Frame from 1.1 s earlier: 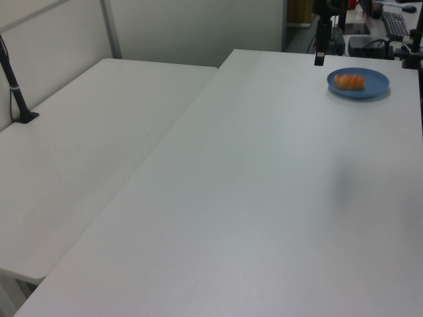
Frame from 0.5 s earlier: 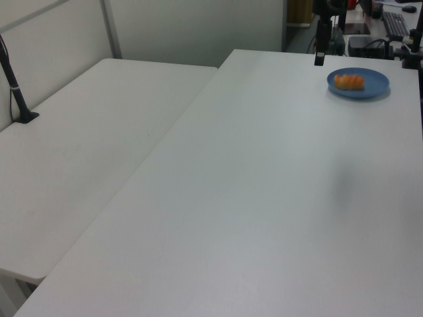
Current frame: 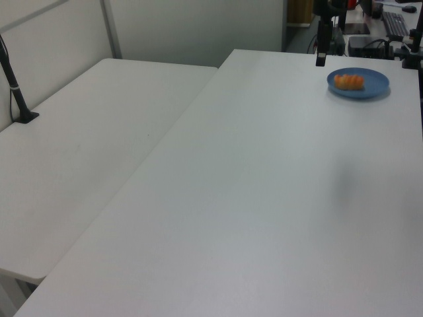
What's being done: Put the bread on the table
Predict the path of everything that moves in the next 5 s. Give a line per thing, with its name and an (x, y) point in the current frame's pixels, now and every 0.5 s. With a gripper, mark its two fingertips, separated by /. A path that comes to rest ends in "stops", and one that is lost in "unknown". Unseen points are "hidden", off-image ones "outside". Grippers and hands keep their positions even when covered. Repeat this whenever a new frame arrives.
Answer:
golden bread roll: (349, 83) (349, 83) (349, 83) (349, 83) (349, 83) (349, 83) (349, 83) (349, 83) (349, 83) (350, 75) (345, 61)
gripper: (320, 55)/(319, 66) (330, 51)/(337, 61) (344, 38)/(353, 48) (350, 24)/(355, 36) (349, 34)/(350, 48) (348, 50)/(348, 64) (348, 64)/(347, 79) (346, 73)/(346, 88) (347, 81)/(347, 89) (347, 80)/(347, 83) (346, 61)/(346, 65)

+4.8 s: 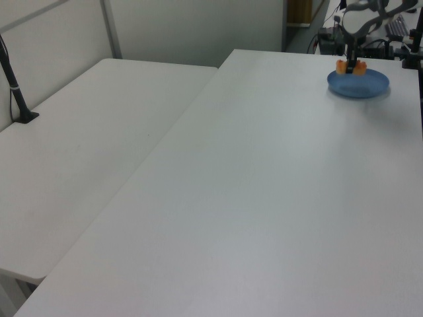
golden bread roll: (351, 67) (333, 48) (304, 62) (276, 109) (247, 158) (225, 198) (215, 214) (210, 219) stops
gripper: (349, 68)/(349, 72) (331, 50)/(331, 54) (301, 65)/(301, 68) (281, 111)/(280, 115) (243, 161)/(241, 167) (221, 201)/(219, 207) (211, 216)/(208, 224) (213, 204)/(206, 225) (220, 163)/(210, 184) (272, 111)/(258, 128) (318, 61)/(303, 73)

